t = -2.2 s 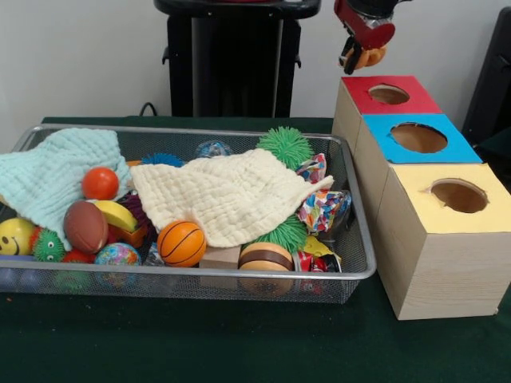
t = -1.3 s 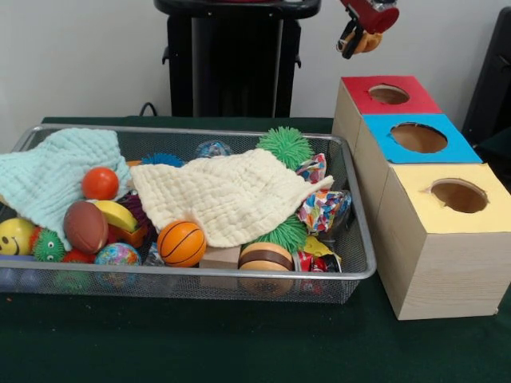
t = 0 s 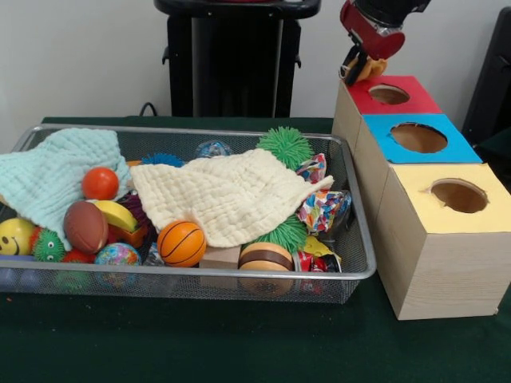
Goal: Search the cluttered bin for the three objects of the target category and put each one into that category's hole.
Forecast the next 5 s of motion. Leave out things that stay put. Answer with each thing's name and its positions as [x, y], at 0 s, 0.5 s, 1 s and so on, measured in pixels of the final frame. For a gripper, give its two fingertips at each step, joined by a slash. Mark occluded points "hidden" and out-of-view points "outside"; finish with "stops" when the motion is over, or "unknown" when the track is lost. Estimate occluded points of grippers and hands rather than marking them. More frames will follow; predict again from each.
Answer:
small brown plush animal: [366, 68] [382, 75] [393, 86] [392, 89] stops
gripper: [343, 78]/[342, 77] [358, 84]/[358, 84] [369, 95]/[368, 94] [375, 99]/[362, 82] [376, 100]/[362, 82] [386, 93]/[373, 76] [403, 88]/[387, 71] [408, 85]/[397, 74] [404, 80]/[404, 80] [400, 83]/[400, 83] [393, 89]/[393, 89]

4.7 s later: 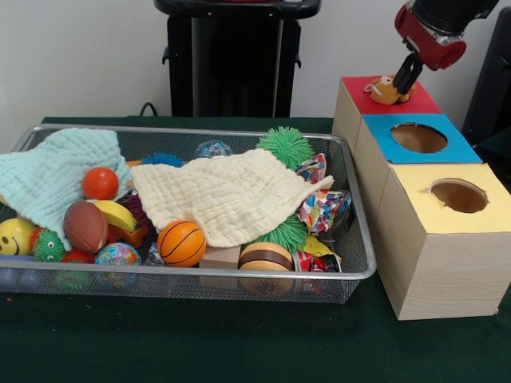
gripper: [396, 86]/[396, 86] [395, 90]/[395, 90] [397, 100]/[397, 100] [396, 101]/[396, 101] [396, 97]/[396, 97] [403, 78]/[403, 78] [400, 74]/[400, 74] [389, 78]/[389, 78] [385, 87]/[385, 87] [385, 120]/[385, 120] [379, 109]/[379, 109]

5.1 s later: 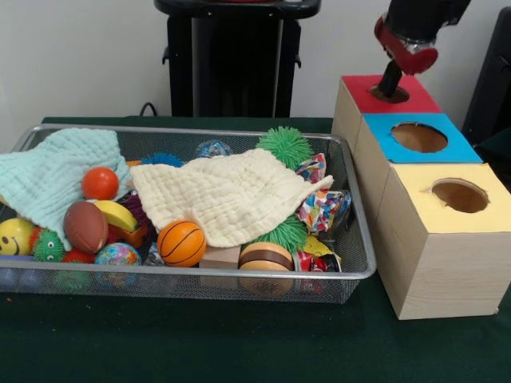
light blue cloth: [61, 177] [61, 177] [61, 177] [61, 177] [61, 177] [61, 177] [61, 177] [59, 178] [55, 180] [51, 180] [48, 182]
smooth red-orange ball: [100, 184] [100, 184] [100, 184] [100, 184] [100, 184] [100, 184] [100, 184] [93, 187] [81, 190] [74, 189] [81, 186]
gripper: [384, 80]/[384, 80] [364, 49]/[364, 49] [281, 57]/[281, 57] [189, 87]/[189, 87] [111, 114]/[110, 110] [95, 130]/[86, 108] [109, 148]/[99, 126] [104, 176]/[93, 154] [96, 197]/[84, 176] [84, 192]/[77, 179] [81, 193]/[81, 193]

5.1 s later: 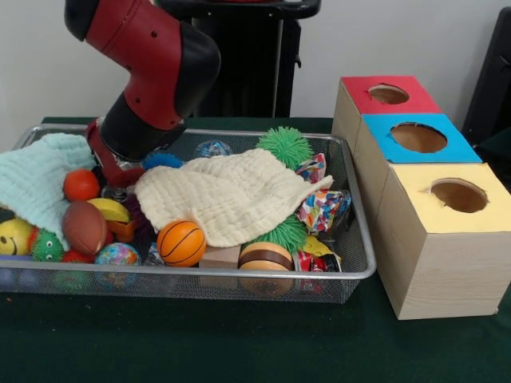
light blue cloth: [48, 182] [56, 177] [91, 159] [141, 149] [192, 146] [228, 154] [232, 178] stops
smooth red-orange ball: [81, 186] [74, 188] [61, 197] stops
gripper: [81, 194]/[81, 194] [95, 172]/[95, 172] [120, 117]/[120, 117] [153, 109]/[153, 109] [210, 102]/[210, 102] [270, 104]/[266, 98] [279, 117]/[263, 95] [259, 105]/[244, 83] [151, 98]/[142, 75] [94, 116]/[86, 93] [83, 144]/[73, 121]

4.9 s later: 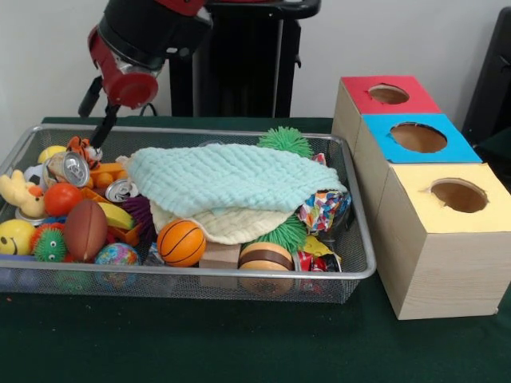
gripper: [86, 140]/[77, 117] [61, 147]/[51, 125] [28, 146]/[20, 124] outside outside outside [33, 202]/[26, 181] [41, 215]/[34, 193] [44, 217]/[39, 195] [44, 213]/[38, 191] [36, 192]/[31, 171]

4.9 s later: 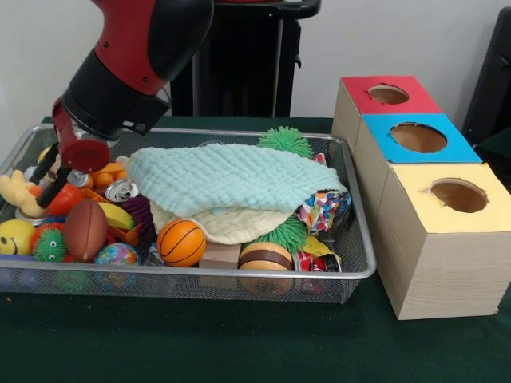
yellow plush duck: [22, 194] [22, 194] [22, 193] [22, 193] [22, 193] [20, 195] [19, 197] [19, 200] [18, 201] [21, 196] [18, 163]
gripper: [38, 200]/[33, 178] [32, 180]/[30, 159] [41, 181]/[39, 159] [35, 187]/[32, 167] [32, 188]/[30, 168] [27, 188]/[25, 167] [7, 194]/[6, 174] [2, 201]/[2, 182] outside outside [2, 148]/[2, 148]

